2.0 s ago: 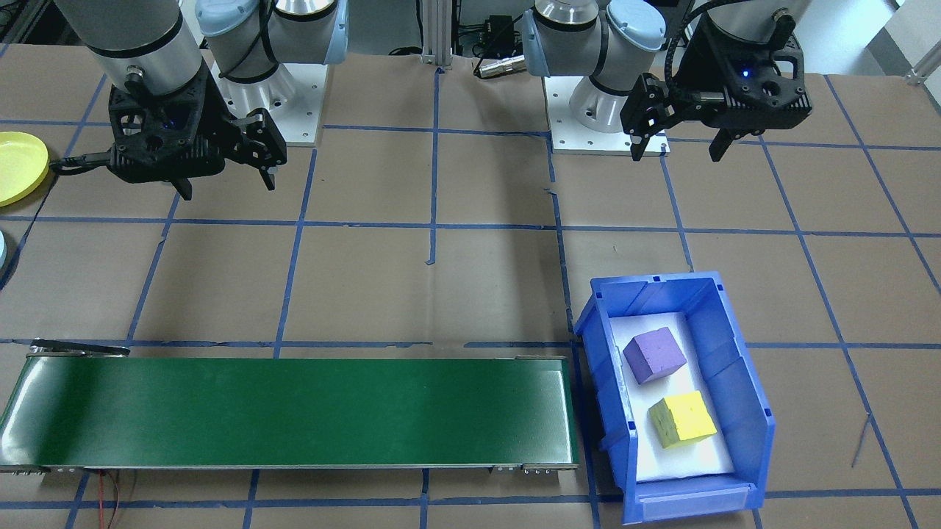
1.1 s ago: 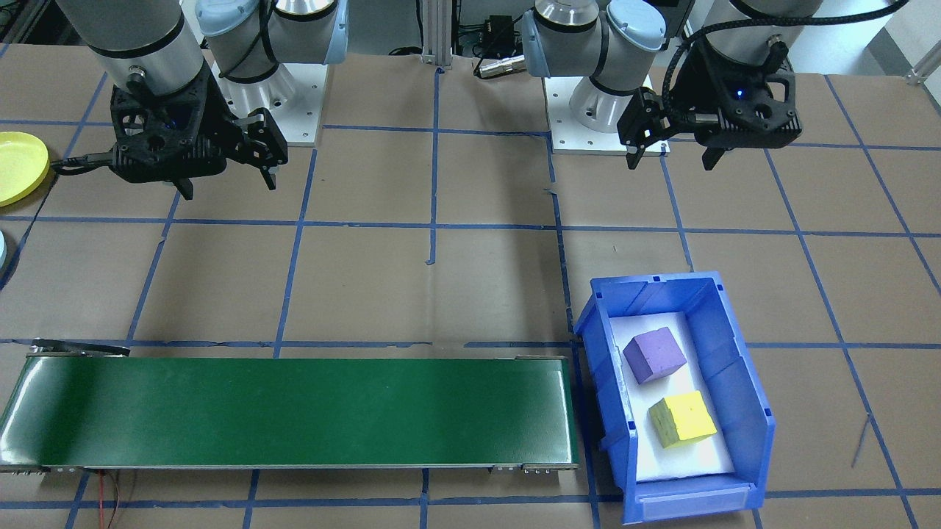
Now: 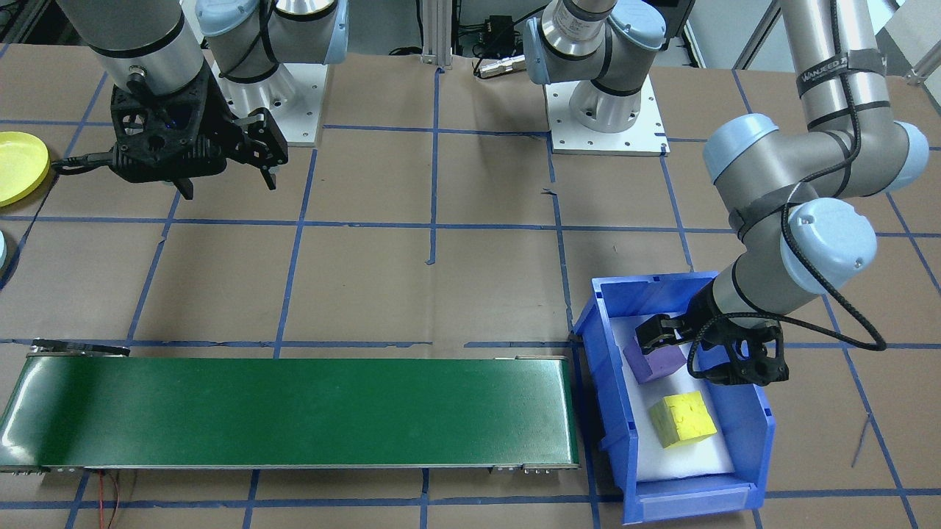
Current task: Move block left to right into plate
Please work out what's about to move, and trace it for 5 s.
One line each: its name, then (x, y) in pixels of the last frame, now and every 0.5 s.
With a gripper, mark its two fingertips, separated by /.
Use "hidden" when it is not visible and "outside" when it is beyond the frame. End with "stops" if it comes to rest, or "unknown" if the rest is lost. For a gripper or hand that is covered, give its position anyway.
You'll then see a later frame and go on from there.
purple block: (654, 354) (660, 354) (666, 354) (649, 363) (603, 383) (561, 400) (540, 403) (518, 405) (496, 407) (473, 407) (449, 407)
left gripper: (190, 198)/(273, 188) (190, 198)/(273, 188) (191, 198)/(273, 188) (191, 198)/(273, 188) (191, 198)/(273, 188) (195, 205)/(276, 195) (214, 246)/(293, 236) (234, 287)/(309, 276) (252, 338)/(324, 326) (265, 395)/(333, 382) (270, 399)/(336, 389)
right gripper: (643, 348)/(700, 354) (647, 351)/(699, 355) (651, 353)/(698, 356) (631, 361)/(676, 366) (581, 377)/(630, 385) (539, 391)/(591, 401) (533, 391)/(590, 400) (528, 391)/(590, 399) (558, 401)/(624, 409) (639, 427)/(708, 434) (645, 431)/(711, 434)

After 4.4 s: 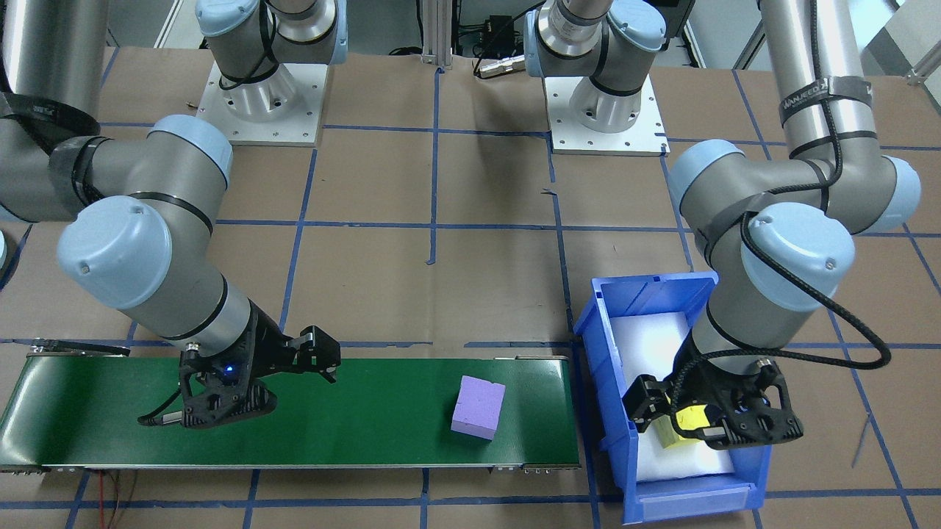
purple block: (478, 407) (454, 407) (430, 407) (406, 407) (382, 408) (358, 408) (333, 410) (308, 411) (285, 411) (273, 410) hidden
yellow block: (682, 419) (682, 419) (682, 419) (682, 419) (682, 419) (682, 419) (674, 400) (664, 378) (606, 373) (550, 380) (525, 390)
left gripper: (265, 394)/(332, 381) (269, 398)/(335, 387) (273, 402)/(338, 394) (277, 406)/(341, 400) (282, 409)/(340, 405) (286, 411)/(338, 409) (282, 413)/(334, 412) (276, 415)/(328, 415) (260, 414)/(313, 419) (249, 413)/(301, 422) outside
right gripper: (638, 426)/(707, 433) (644, 430)/(710, 434) (649, 433)/(713, 435) (654, 436)/(715, 435) (653, 431)/(711, 432) (652, 427)/(706, 429) (646, 403)/(699, 405) (640, 376)/(692, 379) (584, 366)/(636, 370) (539, 357)/(597, 362) (542, 340)/(608, 343)

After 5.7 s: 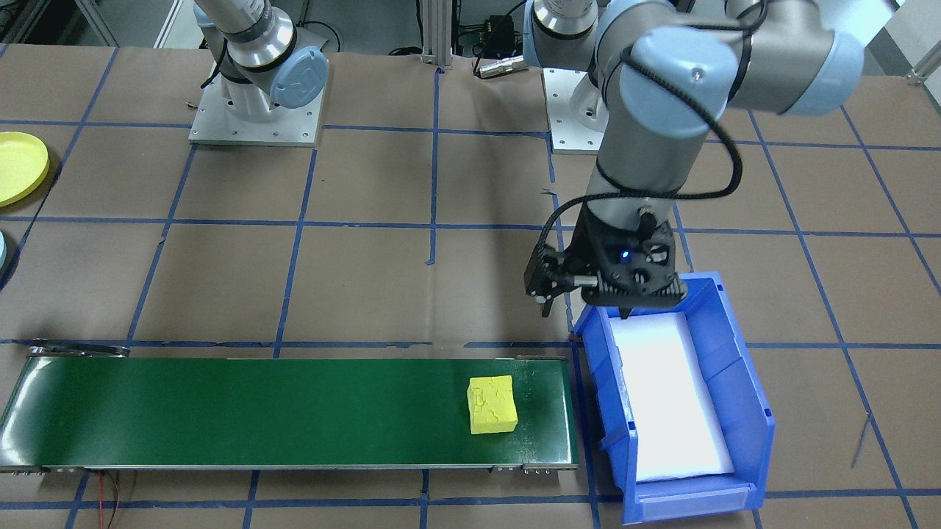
yellow block: (491, 404) (468, 404) (446, 404) (423, 404) (399, 404) (378, 404) (355, 404) (330, 404) (306, 404) (283, 404) (260, 405)
left gripper: outside outside outside outside (4, 324)/(77, 314) (98, 361)/(169, 354) (167, 386)/(235, 382) (183, 386)/(248, 385) (201, 386)/(262, 385) (218, 384)/(273, 381) (218, 389)/(272, 386)
right gripper: (545, 316)/(623, 316) (582, 254)/(660, 253) (619, 193)/(697, 190) (626, 176)/(703, 175) stops

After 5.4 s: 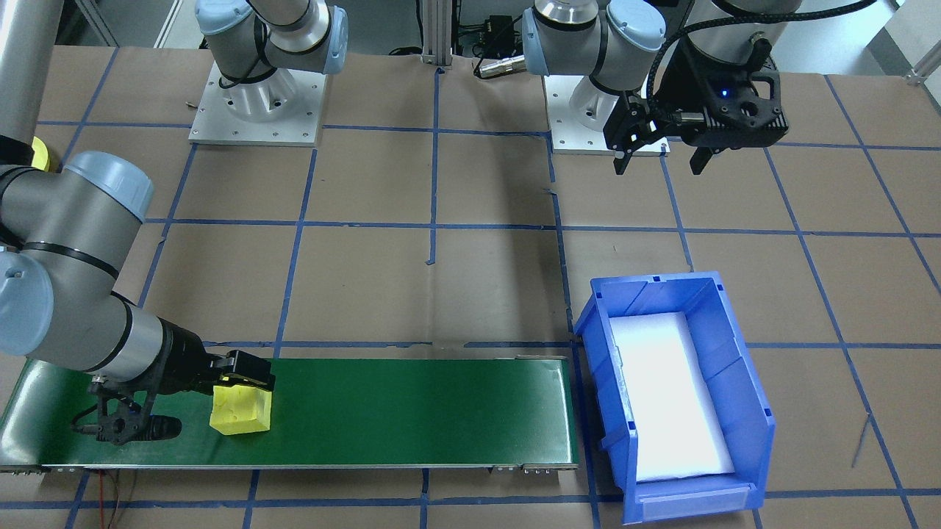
yellow block: (241, 406) hidden hidden hidden hidden (2, 165) stops
left gripper: (218, 392)/(271, 389) outside outside outside outside outside outside (0, 181)/(31, 187) (79, 175)/(140, 179) (138, 174)/(217, 177) (167, 177)/(247, 180)

